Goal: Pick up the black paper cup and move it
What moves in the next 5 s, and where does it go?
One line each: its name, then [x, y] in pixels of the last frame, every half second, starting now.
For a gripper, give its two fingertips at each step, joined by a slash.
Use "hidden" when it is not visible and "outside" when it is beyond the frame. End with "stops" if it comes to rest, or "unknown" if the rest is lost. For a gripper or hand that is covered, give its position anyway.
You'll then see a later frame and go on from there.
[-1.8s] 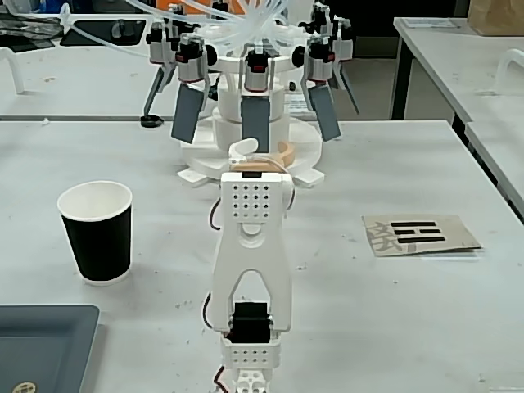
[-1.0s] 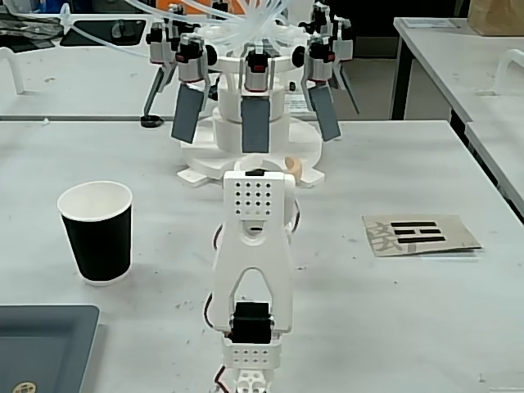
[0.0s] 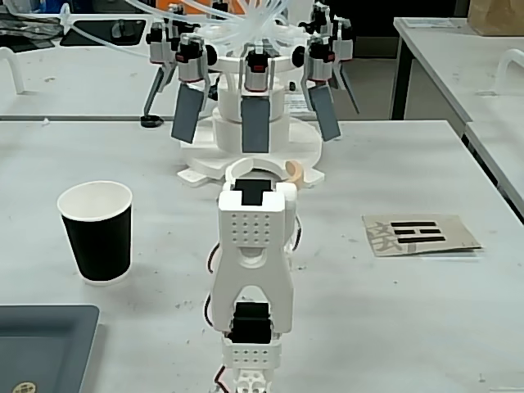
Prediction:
white and tan robot gripper: [251, 162]/[287, 165] [228, 180]/[287, 182] [202, 179]/[287, 178] [154, 196]/[245, 180] [105, 213]/[204, 183] [56, 230]/[163, 186] [45, 226]/[145, 182] [39, 221]/[134, 179] [36, 224]/[127, 182] [31, 230]/[120, 188] [39, 227]/[116, 193]

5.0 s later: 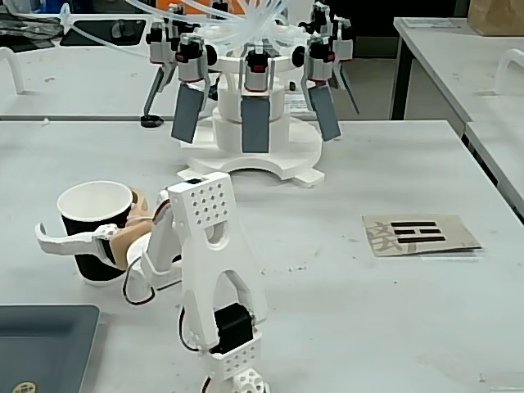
black paper cup: [97, 232] [100, 227] [103, 221] [107, 224] [113, 225] [125, 219] [143, 211] [170, 205] [203, 200] [233, 203] [248, 192]
white and tan robot gripper: [39, 227]/[116, 193] [60, 216]/[115, 194] [69, 207]/[115, 192] [74, 210]/[119, 197] [81, 212]/[127, 198] [93, 204]/[139, 192] [113, 194]/[160, 185] [143, 186]/[191, 180] [181, 179]/[226, 177] [216, 179]/[258, 180] [234, 167]/[272, 170]

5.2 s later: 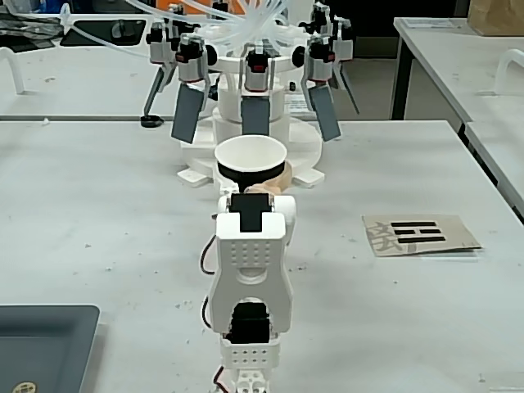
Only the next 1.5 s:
black paper cup: [251, 183] [251, 162] [257, 153] [258, 153]
white and tan robot gripper: [237, 158]/[274, 161] [239, 139]/[274, 142] [245, 132]/[280, 135] [246, 132]/[282, 135]

